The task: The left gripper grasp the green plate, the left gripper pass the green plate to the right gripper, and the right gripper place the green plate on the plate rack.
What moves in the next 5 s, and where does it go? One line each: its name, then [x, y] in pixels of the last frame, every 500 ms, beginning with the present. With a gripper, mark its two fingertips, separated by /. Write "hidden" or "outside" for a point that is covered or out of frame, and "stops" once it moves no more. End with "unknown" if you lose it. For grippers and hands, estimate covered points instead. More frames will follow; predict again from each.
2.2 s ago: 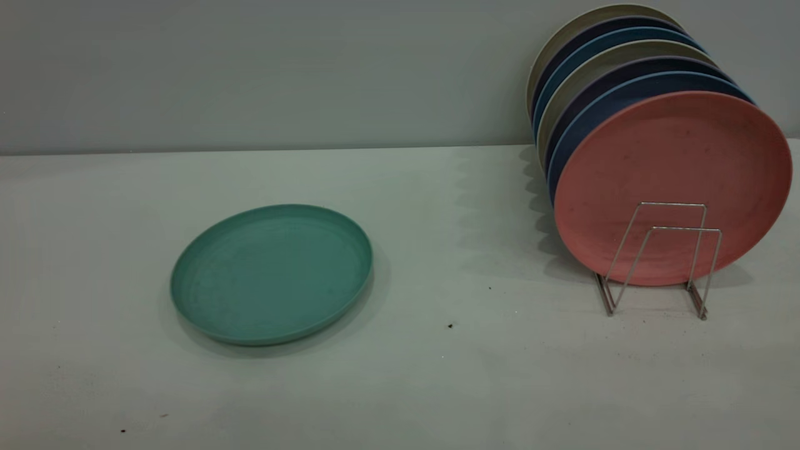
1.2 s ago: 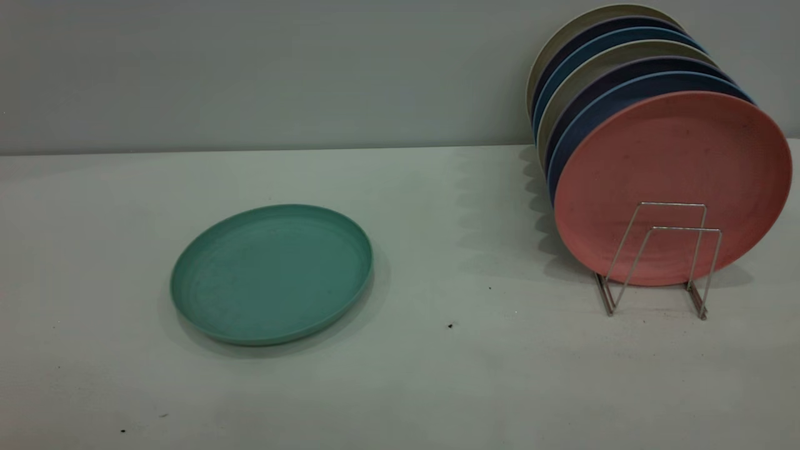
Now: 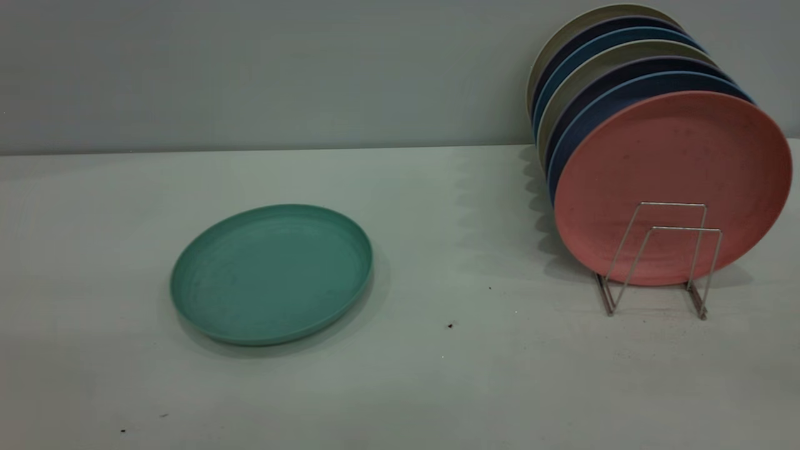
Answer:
green plate: [271, 274] [271, 274] [271, 274] [271, 274] [271, 274] [272, 271] [274, 260] [277, 249] [353, 256] [430, 262] [475, 258]
robot's left gripper: outside outside/[24, 92] [49, 147]/[79, 115] [105, 282]/[129, 249] [153, 321]/[175, 289] [176, 304]/[200, 277] [189, 301]/[194, 295] [185, 269]/[186, 268] [262, 249]/[263, 249] [337, 253]/[338, 253] [389, 244]/[389, 244]
robot's right gripper: outside outside outside outside outside outside outside [740, 148]/[798, 154] [598, 181]/[640, 200] [579, 239]/[618, 256] [583, 241]/[609, 253]

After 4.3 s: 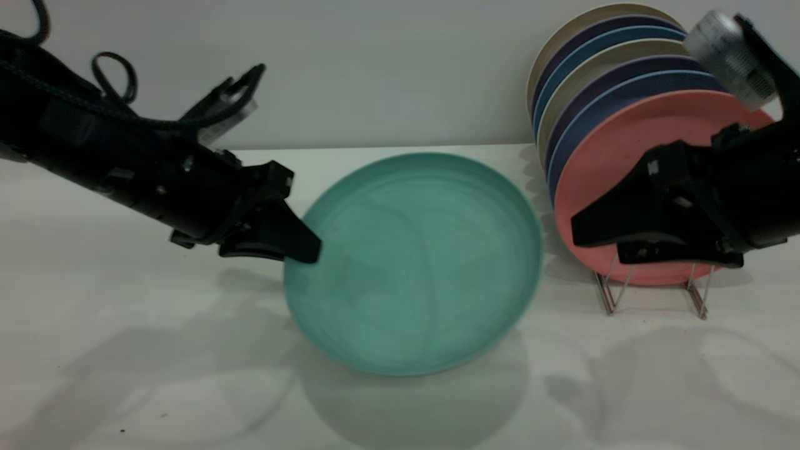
green plate: [414, 264] [459, 260] [504, 256] [527, 280] [623, 196] [714, 110] [723, 107] [706, 130] [696, 157] [686, 184] [677, 212]
robot's left gripper: [315, 252]/[315, 252] [379, 251]/[380, 251] [389, 240]/[395, 235] [265, 244]/[298, 210] [102, 303]/[143, 288] [99, 300]/[140, 286] [98, 300]/[140, 286] [98, 299]/[140, 285] [98, 298]/[140, 284] [30, 239]/[78, 234] outside
robot's right gripper: [580, 230]/[619, 247] [578, 239]/[616, 256] [592, 241]/[598, 244] [600, 249]/[605, 248] [673, 128]/[675, 121] [764, 26]/[764, 18] [758, 18]/[757, 10] [739, 58]/[738, 50] [707, 106]/[708, 87] [703, 99]/[731, 66] outside

